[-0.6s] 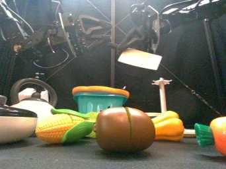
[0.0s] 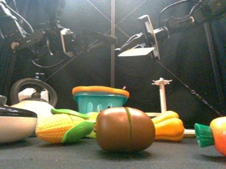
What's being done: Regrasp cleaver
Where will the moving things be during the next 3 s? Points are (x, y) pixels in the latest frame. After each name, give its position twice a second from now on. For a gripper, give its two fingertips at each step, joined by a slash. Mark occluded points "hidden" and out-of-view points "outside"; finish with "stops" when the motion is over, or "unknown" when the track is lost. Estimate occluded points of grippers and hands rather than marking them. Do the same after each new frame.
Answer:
white toy cleaver: (133, 52) (131, 49) (129, 47) (127, 44) stops
robot's left gripper: (110, 38)/(113, 38) (124, 39)/(130, 58) (124, 30)/(132, 51) (125, 36)/(132, 56) (126, 39)/(132, 56) (128, 44)/(130, 52) (128, 45)/(130, 52)
robot's right gripper: (123, 46)/(125, 52) (122, 43)/(124, 48) (120, 43)/(122, 48) (119, 40)/(120, 46) (117, 39)/(118, 45) (117, 40)/(117, 46) (119, 31)/(121, 52)

